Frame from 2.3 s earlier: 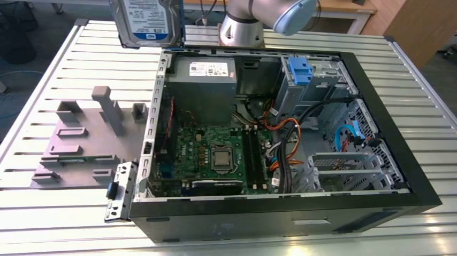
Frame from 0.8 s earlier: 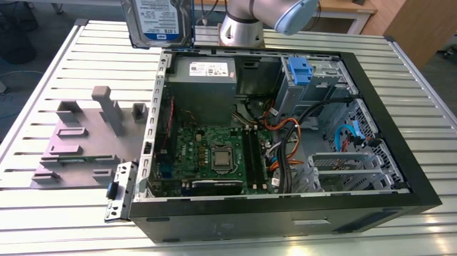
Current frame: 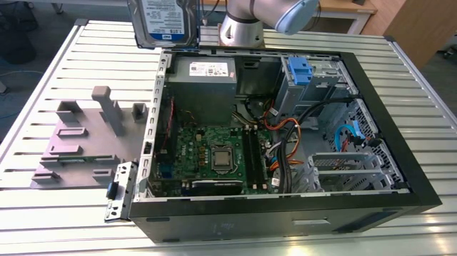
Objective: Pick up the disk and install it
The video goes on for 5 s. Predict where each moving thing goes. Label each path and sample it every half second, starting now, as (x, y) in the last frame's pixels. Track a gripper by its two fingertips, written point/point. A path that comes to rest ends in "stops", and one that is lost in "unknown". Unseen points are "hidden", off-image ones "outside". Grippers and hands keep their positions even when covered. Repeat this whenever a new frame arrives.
hard disk in blue caddy: (164, 20) (167, 20) (170, 20) (174, 20) (177, 21) (181, 21) (184, 21) (187, 21) (191, 21) (194, 21) (198, 21)
gripper: outside/(146, 0) outside/(150, 0) outside/(154, 0) outside/(157, 0) outside/(161, 0) outside/(165, 0) outside/(168, 0) outside/(172, 0) outside/(175, 0) outside/(179, 0) outside/(182, 0)

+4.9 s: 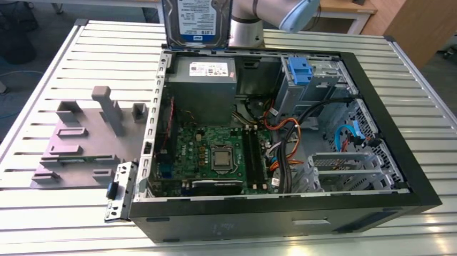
hard disk in blue caddy: (197, 21) (201, 21) (204, 21) (207, 21) (210, 21) (214, 21) (217, 21) (220, 21) (223, 21) (227, 21) (230, 21)
gripper: outside/(182, 0) outside/(185, 0) outside/(189, 0) outside/(192, 0) outside/(196, 0) outside/(200, 0) outside/(203, 0) outside/(206, 0) outside/(210, 0) outside/(213, 0) outside/(216, 0)

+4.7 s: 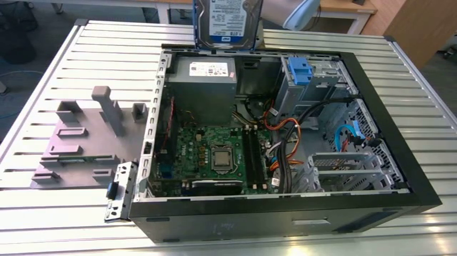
hard disk in blue caddy: (228, 21) (231, 21) (234, 21) (237, 21) (239, 21) (242, 21) (245, 21) (248, 22) (251, 22) (254, 22) (257, 22)
gripper: outside/(214, 0) outside/(217, 0) outside/(220, 0) outside/(223, 0) outside/(226, 1) outside/(229, 1) outside/(232, 1) outside/(235, 1) outside/(238, 1) outside/(241, 1) outside/(244, 1)

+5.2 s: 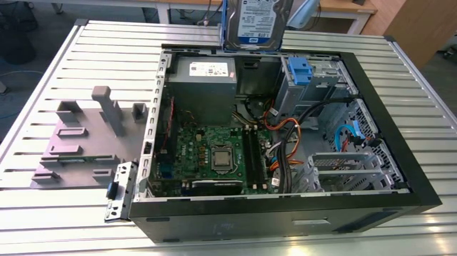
hard disk in blue caddy: (258, 22) (261, 22) (264, 22) (267, 22) (270, 22) (273, 22) (276, 22) (279, 22) (281, 23) (284, 23) (287, 23)
gripper: outside/(246, 1) outside/(249, 1) outside/(252, 1) outside/(255, 1) outside/(259, 1) outside/(262, 1) outside/(266, 1) outside/(269, 1) outside/(272, 1) outside/(275, 1) outside/(278, 1)

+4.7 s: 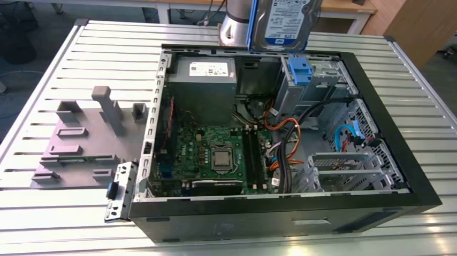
hard disk in blue caddy: (286, 23) (288, 23) (291, 23) (294, 23) (296, 23) (299, 23) (301, 23) (304, 23) (307, 23) (310, 23) (313, 23)
gripper: outside/(276, 1) outside/(279, 1) outside/(282, 1) outside/(285, 1) outside/(287, 1) outside/(290, 1) outside/(293, 1) outside/(296, 1) outside/(299, 1) outside/(302, 1) outside/(305, 1)

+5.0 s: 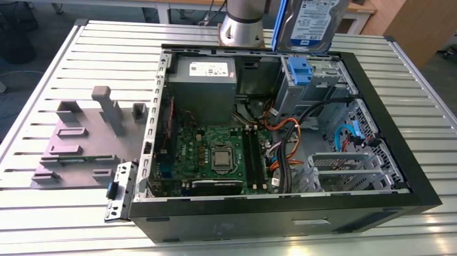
hard disk in blue caddy: (313, 23) (315, 23) (318, 23) (321, 23) (323, 23) (325, 23) (328, 23) (331, 23) (334, 23) (336, 23) (339, 23)
gripper: outside/(305, 1) outside/(308, 1) outside/(311, 1) outside/(314, 2) outside/(317, 2) outside/(320, 2) outside/(323, 2) outside/(326, 2) outside/(329, 2) outside/(332, 2) outside/(335, 2)

